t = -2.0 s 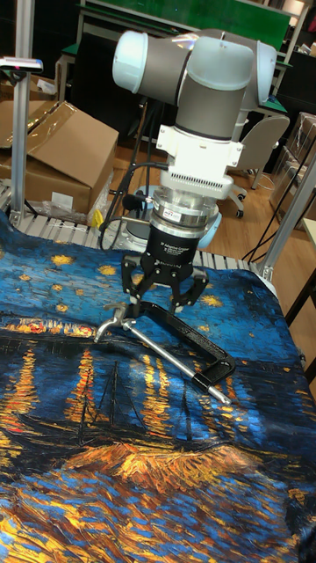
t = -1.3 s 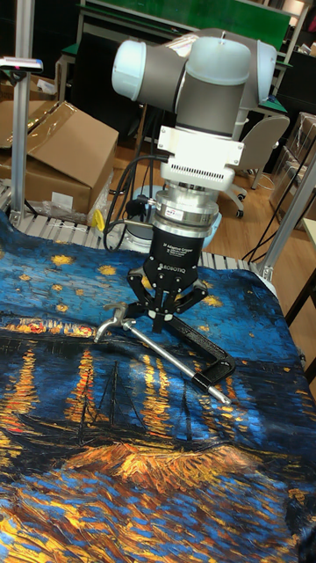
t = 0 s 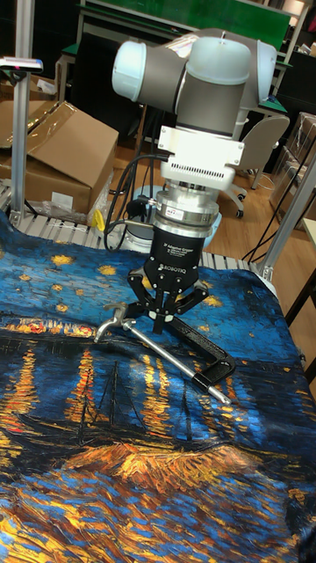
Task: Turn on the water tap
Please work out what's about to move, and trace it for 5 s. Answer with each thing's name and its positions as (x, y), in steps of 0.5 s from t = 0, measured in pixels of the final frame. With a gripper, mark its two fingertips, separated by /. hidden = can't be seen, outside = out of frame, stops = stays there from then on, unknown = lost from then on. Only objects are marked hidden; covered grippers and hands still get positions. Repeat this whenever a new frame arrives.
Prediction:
black two-finger gripper: (155, 332)/(159, 333) (149, 328)/(154, 329) (144, 323)/(148, 324) (137, 314)/(142, 315) (132, 305)/(136, 306) (134, 307)/(139, 308) (144, 312)/(149, 313) (152, 318)/(157, 319) (157, 323)/(161, 324) (169, 334)/(173, 335) (174, 339)/(179, 340)

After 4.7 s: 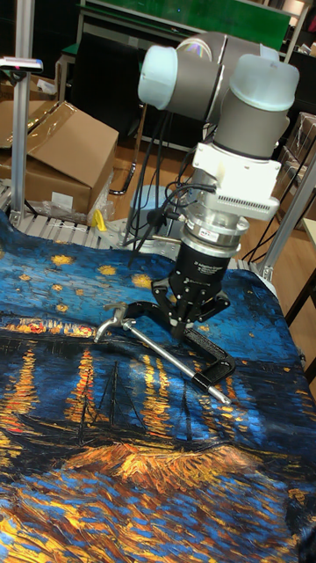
black two-finger gripper: (174, 339)/(178, 340) (174, 339)/(179, 341) (147, 327)/(152, 328) (123, 314)/(127, 315) (110, 297)/(115, 298) (97, 279)/(102, 280) (92, 272)/(96, 272) (90, 270)/(94, 270) (91, 279)/(95, 279) (92, 288)/(96, 289) (93, 297)/(97, 297)

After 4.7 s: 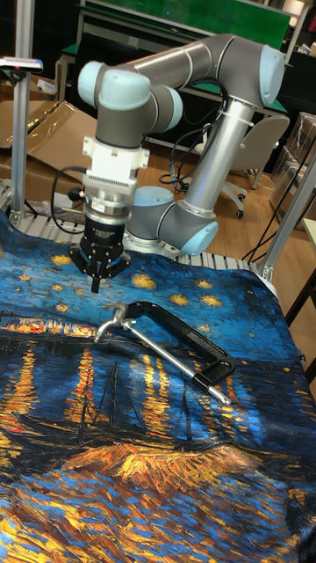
black two-finger gripper: (92, 292)/(96, 292) (94, 300)/(98, 301) (95, 305)/(99, 306) (99, 309)/(103, 309) (105, 312)/(109, 313) (112, 317)/(116, 318) (116, 319)/(120, 320) (120, 321)/(124, 322) (124, 324)/(128, 325) (129, 325)/(132, 326) (125, 323)/(129, 324)

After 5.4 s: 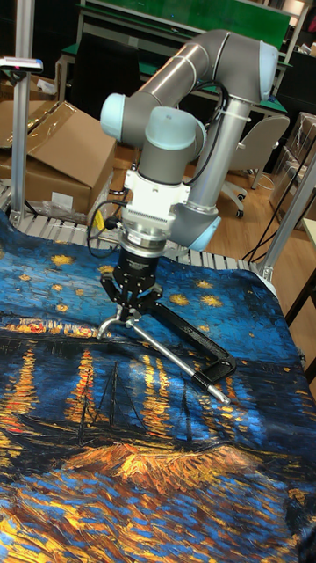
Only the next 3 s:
black two-finger gripper: (121, 321)/(125, 322) (110, 315)/(114, 316) (98, 309)/(102, 310) (107, 298)/(111, 298) (122, 284)/(126, 285) (132, 273)/(136, 274) (136, 267)/(140, 268)

